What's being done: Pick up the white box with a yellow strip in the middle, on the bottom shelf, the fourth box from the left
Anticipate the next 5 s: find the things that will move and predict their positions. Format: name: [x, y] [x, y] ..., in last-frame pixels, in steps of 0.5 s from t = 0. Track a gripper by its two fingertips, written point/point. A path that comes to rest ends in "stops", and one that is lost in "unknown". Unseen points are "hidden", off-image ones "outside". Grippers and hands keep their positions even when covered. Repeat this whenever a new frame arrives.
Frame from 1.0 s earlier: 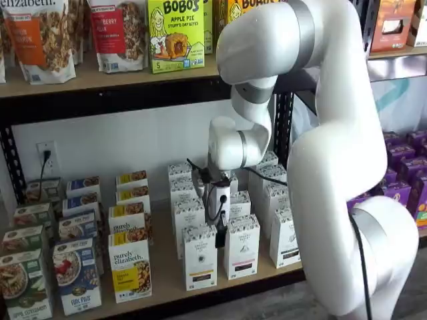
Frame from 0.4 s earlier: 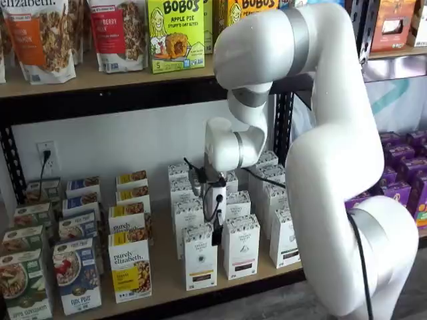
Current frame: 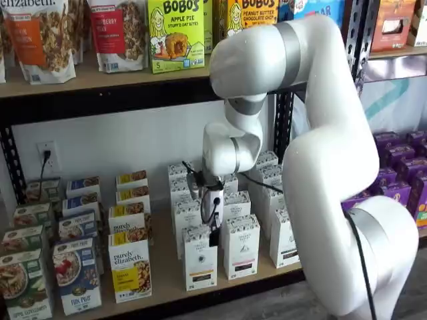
gripper: [214, 243]/[207, 223] [212, 240]/[205, 220] [211, 239]/[205, 220] [213, 240]/[206, 221] [212, 242]/[206, 223] [213, 244]/[207, 225] [210, 247]/[204, 228] [207, 249]/[202, 230] [205, 250]/[200, 233] stops

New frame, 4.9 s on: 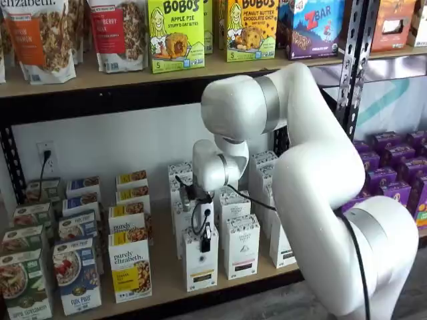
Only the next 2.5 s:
white box with yellow strip: [201, 258] [201, 257] [202, 257] [202, 264] [206, 272] [213, 274]
gripper: [205, 247]/[201, 234] [205, 244]/[202, 234] [206, 243]/[202, 233] [207, 249]/[204, 239] [211, 256]/[207, 244] [217, 256]/[213, 244]

